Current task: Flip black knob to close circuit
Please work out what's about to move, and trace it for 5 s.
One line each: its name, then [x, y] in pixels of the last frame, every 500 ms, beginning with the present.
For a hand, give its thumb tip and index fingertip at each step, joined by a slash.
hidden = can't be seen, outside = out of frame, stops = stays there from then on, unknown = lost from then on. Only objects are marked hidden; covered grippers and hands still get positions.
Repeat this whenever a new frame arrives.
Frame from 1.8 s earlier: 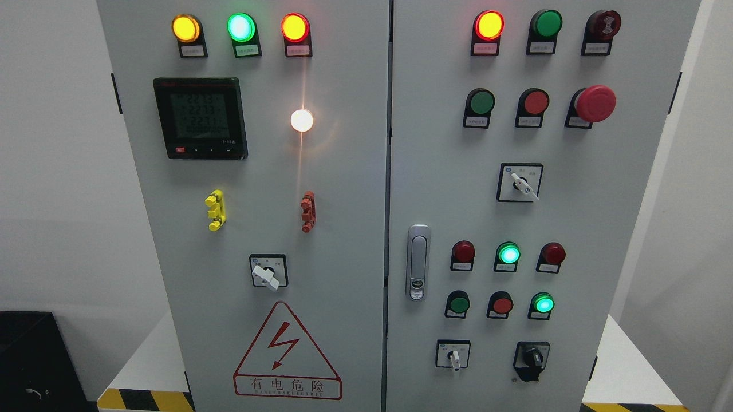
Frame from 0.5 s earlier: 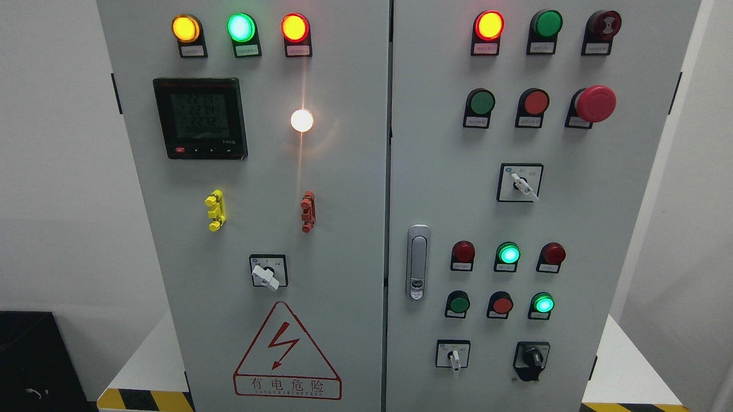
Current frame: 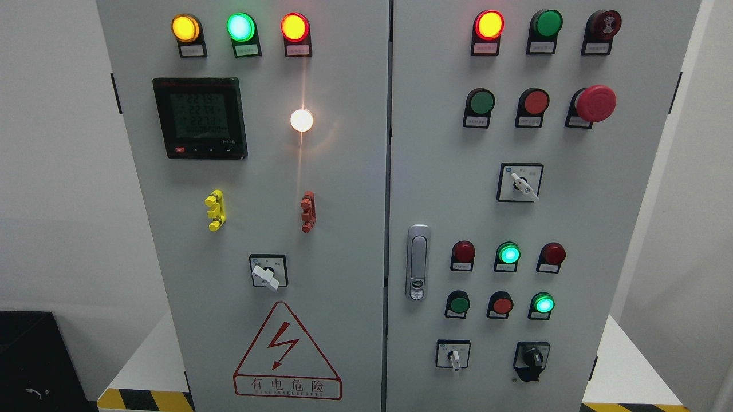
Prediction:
grey robot hand: outside outside outside outside outside outside outside [522, 393]/[569, 395] [523, 383]/[569, 387] [523, 374]/[569, 379] [522, 369]/[568, 374]

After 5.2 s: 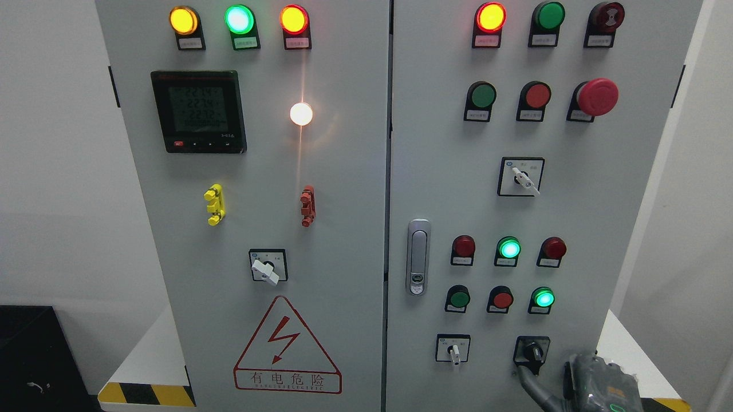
grey robot hand: [521, 367]/[568, 372] [523, 366]/[570, 370] [528, 366]/[576, 370] [534, 369]/[580, 369] [536, 369]/[582, 368] [535, 368]/[582, 367] [529, 362]/[577, 365] [524, 362]/[571, 370] [527, 368]/[570, 392] [518, 382]/[556, 405] [515, 399]/[545, 411]

